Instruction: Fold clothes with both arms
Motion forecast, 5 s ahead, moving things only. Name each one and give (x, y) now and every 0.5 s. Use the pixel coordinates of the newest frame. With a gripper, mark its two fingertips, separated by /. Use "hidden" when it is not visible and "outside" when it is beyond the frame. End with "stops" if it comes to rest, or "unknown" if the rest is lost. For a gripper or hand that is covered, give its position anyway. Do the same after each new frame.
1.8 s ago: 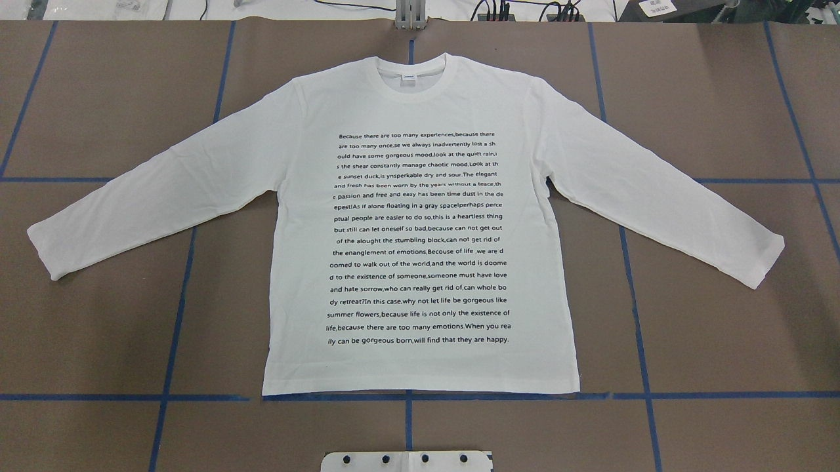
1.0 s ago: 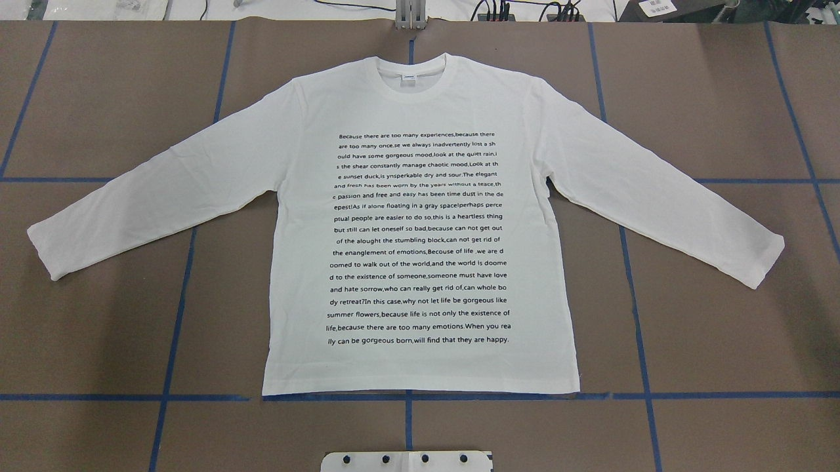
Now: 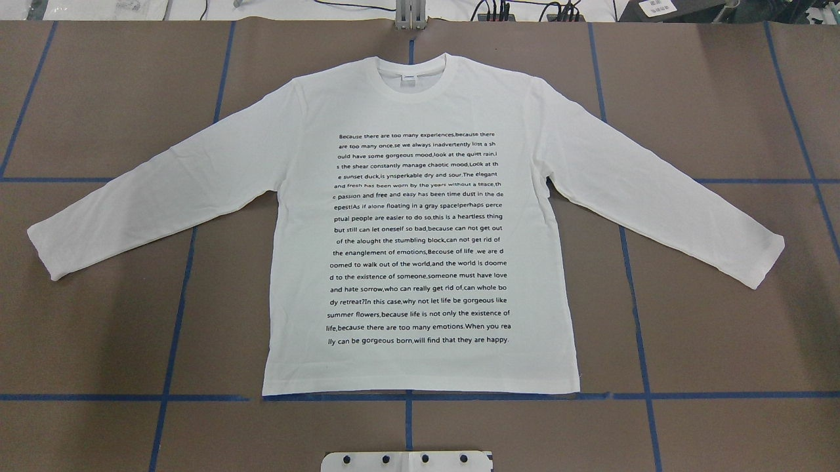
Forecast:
white long-sleeved shirt: (413, 224) (413, 224) (413, 224) (413, 224) (413, 224) (413, 224) (409, 223) (395, 223) (383, 225) stops
robot's right gripper: outside (757, 175)/(802, 178) (748, 197)/(790, 206) (757, 218)/(798, 228) (759, 229)/(795, 238) (773, 244)/(774, 245) (729, 207)/(730, 208) (564, 116)/(565, 116) (372, 80)/(373, 81) (300, 121)/(301, 122) (290, 123)/(291, 124)

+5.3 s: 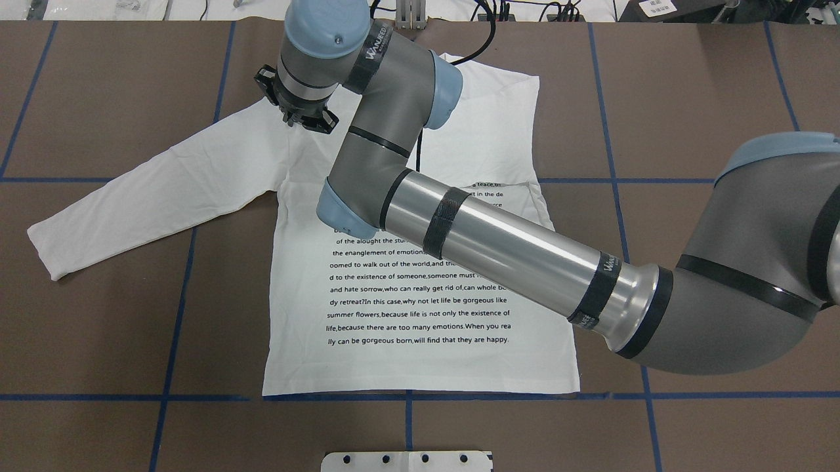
white long-sleeved shirt: (378, 228) (378, 228) (378, 228) (378, 228) (378, 228) (378, 228) (380, 228) (382, 228) (393, 227) (412, 230) (420, 232)
robot's left gripper: outside outside outside/(26, 213) (8, 224)/(41, 226) (13, 228)/(45, 231) (26, 236)/(54, 239) (42, 238)/(47, 239) (67, 223)/(68, 223) (141, 177)/(142, 176) (329, 175)/(330, 174) (497, 201)/(498, 200)
robot's right gripper: (289, 118)/(290, 120) (254, 93)/(286, 120) (273, 72)/(318, 111) (295, 79)/(339, 116) (298, 80)/(342, 117) (306, 84)/(350, 121) (375, 83)/(419, 119) (527, 75)/(572, 103) (659, 97)/(706, 113) (718, 107)/(766, 118) (737, 124)/(785, 133)

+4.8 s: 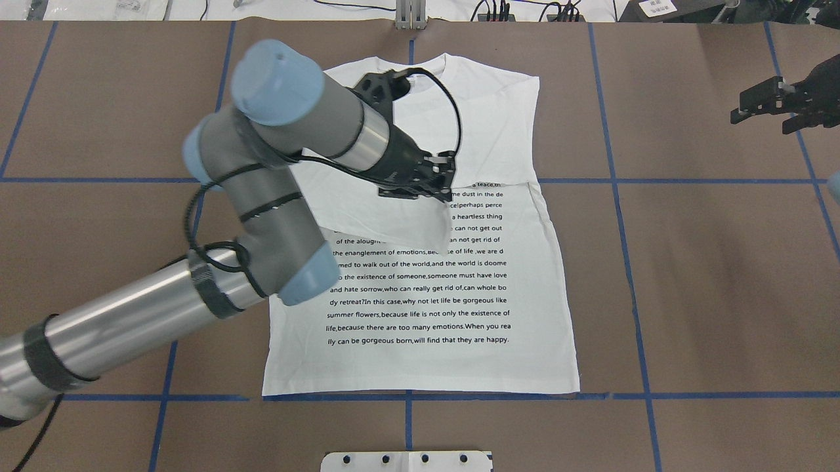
robot's left gripper: (446, 194)/(447, 194) (544, 211)/(545, 211) (539, 207)/(552, 203) (510, 194)/(553, 176) (401, 168)/(439, 151) (345, 163)/(382, 145) (341, 159)/(379, 140) (341, 154)/(378, 134) (340, 153)/(378, 133) (338, 155)/(376, 134) (314, 247)/(353, 229)
robot's right gripper: (733, 119)/(781, 128) (742, 134)/(789, 144) (741, 139)/(787, 150) (646, 173)/(693, 193) (568, 255)/(614, 283) (537, 317)/(578, 346) (546, 344)/(583, 371) (554, 360)/(586, 382) (555, 375)/(582, 394) (571, 391)/(572, 391) (568, 391)/(569, 392)

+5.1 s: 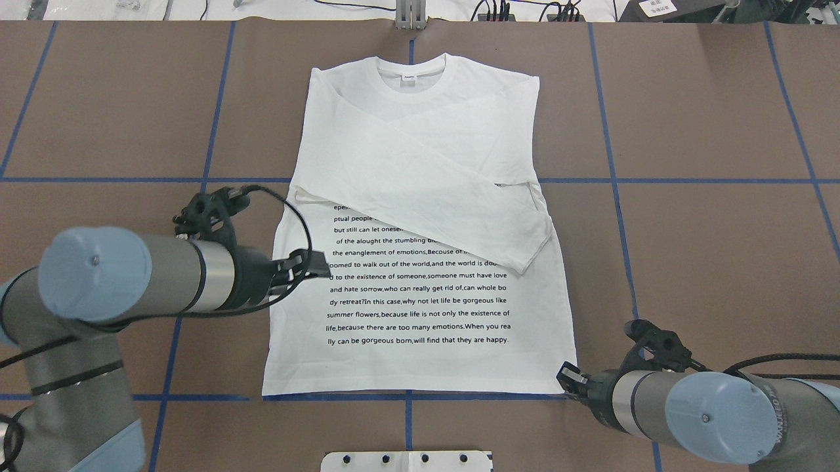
white long-sleeved shirt: (420, 233) (420, 233) (420, 233) (420, 233) (420, 233) (420, 233) (421, 234) (422, 243) (424, 268) (424, 240) (426, 205)
robot's left gripper: (292, 281)/(331, 265) (249, 374)/(288, 362) (255, 404)/(288, 394) (256, 405)/(285, 396) (256, 402)/(279, 395) (269, 395)/(270, 395) (272, 392)/(273, 392) (275, 441)/(275, 440) (278, 446)/(279, 446) (295, 293)/(295, 293) (297, 167)/(297, 166)
robot's right gripper: (569, 390)/(570, 390) (573, 381)/(574, 382) (574, 378)/(575, 379) (574, 378)/(575, 378) (575, 378)/(576, 378) (575, 376)/(576, 376) (578, 377)/(578, 378) (590, 414)/(590, 414) (606, 400)/(607, 400) (598, 281)/(599, 281) (600, 179)/(601, 180)

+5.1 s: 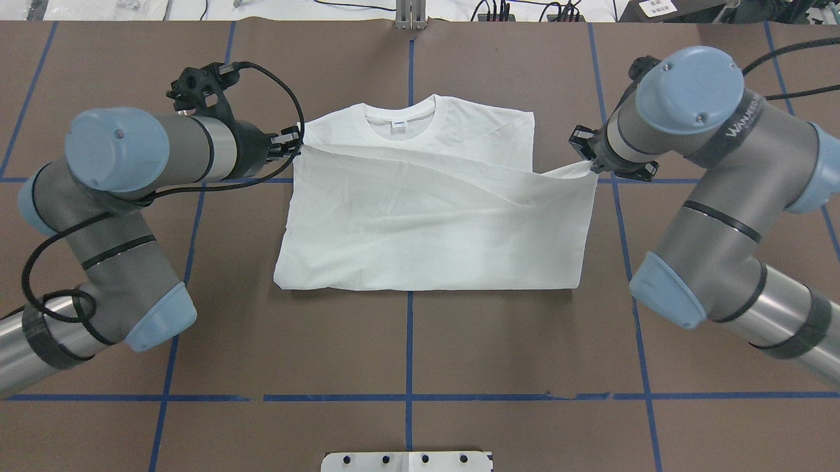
white long-sleeved shirt: (427, 199) (423, 195) (420, 190) (419, 187) (418, 184) (417, 184) (417, 185) (417, 185) (417, 185) (417, 185) (422, 190)
robot's left gripper: (296, 149)/(296, 148) (299, 122)/(299, 122) (298, 117)/(298, 117) (291, 110)/(291, 110) (284, 112)/(285, 112) (279, 116)/(279, 116) (265, 121)/(284, 115) stops
robot's right gripper: (594, 166)/(595, 166) (565, 138)/(566, 138) (553, 121)/(554, 121) (550, 106)/(551, 106) (543, 105)/(544, 105) (534, 104)/(542, 108) (527, 109)/(556, 125) (538, 174)/(568, 201) (536, 210)/(565, 242) (537, 221)/(564, 250) (545, 229)/(553, 237)

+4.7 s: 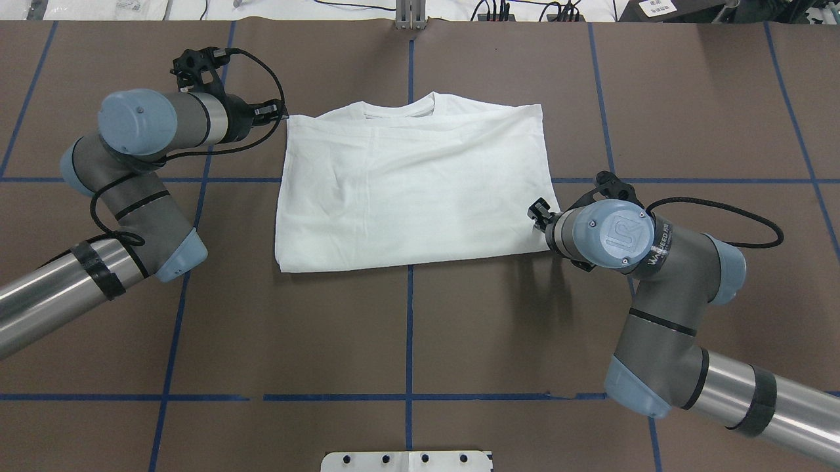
white long-sleeved shirt: (417, 185) (424, 194) (445, 220) (496, 316) (510, 336) (513, 339) (513, 340) (514, 340) (489, 309) (458, 265) (434, 231)
robot's left gripper: (266, 119)/(287, 114) (268, 116)/(288, 110) (274, 111)/(295, 105) (293, 128)/(314, 120) (290, 192)/(323, 172) (314, 286)/(348, 259) (335, 346)/(367, 320) (346, 333)/(365, 318) (343, 275)/(344, 274) (341, 151)/(342, 150) (346, 97)/(357, 90)
robot's right gripper: (539, 223)/(561, 246) (549, 233)/(550, 235) (566, 299)/(568, 300) (596, 448)/(598, 450) (582, 442)/(615, 465) (552, 263)/(597, 308) (551, 222)/(596, 263) (555, 221)/(599, 262) (556, 220)/(600, 261) (552, 221)/(597, 262) (539, 221)/(583, 261)

